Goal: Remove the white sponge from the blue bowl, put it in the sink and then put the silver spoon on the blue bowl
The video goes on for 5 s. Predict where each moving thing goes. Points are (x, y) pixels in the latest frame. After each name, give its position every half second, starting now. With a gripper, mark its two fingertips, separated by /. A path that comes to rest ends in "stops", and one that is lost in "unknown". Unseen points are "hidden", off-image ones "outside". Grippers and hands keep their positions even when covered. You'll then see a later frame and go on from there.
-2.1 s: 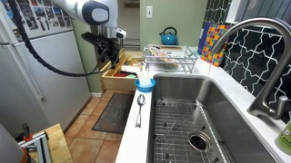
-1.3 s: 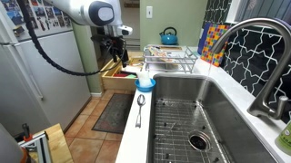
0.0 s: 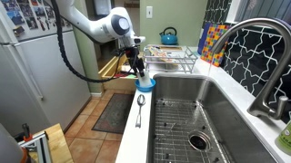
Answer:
white sponge: (144, 79) (144, 80) (145, 78) (145, 73) (146, 68) (151, 68) (166, 72) (171, 102) (172, 119) (168, 118) (168, 118)
gripper: (143, 76)/(137, 74) (143, 76)/(140, 75) (142, 74)/(141, 73) (143, 69)/(142, 69) (142, 63)/(142, 63) (147, 62)/(146, 62) (163, 67)/(162, 67) (170, 66)/(166, 66) (163, 68)/(154, 65) (153, 73)/(141, 69) (152, 75)/(138, 72)

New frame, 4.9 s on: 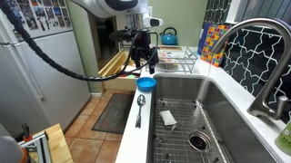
silver spoon: (140, 110) (140, 110) (140, 110) (140, 110) (140, 110) (140, 109) (140, 109) (141, 93) (144, 79) stops
gripper: (152, 74)/(140, 70) (151, 86)/(133, 83) (145, 99)/(124, 97) (145, 105)/(124, 104) (145, 106)/(128, 106) (142, 111)/(135, 111) (141, 110)/(139, 110) (142, 93)/(141, 93) (145, 80)/(144, 80) stops

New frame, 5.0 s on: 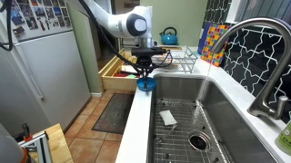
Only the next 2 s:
gripper: (146, 80)/(145, 80) (146, 81)/(145, 81) (149, 81)/(141, 81) (152, 79)/(138, 80) (154, 72)/(139, 72)

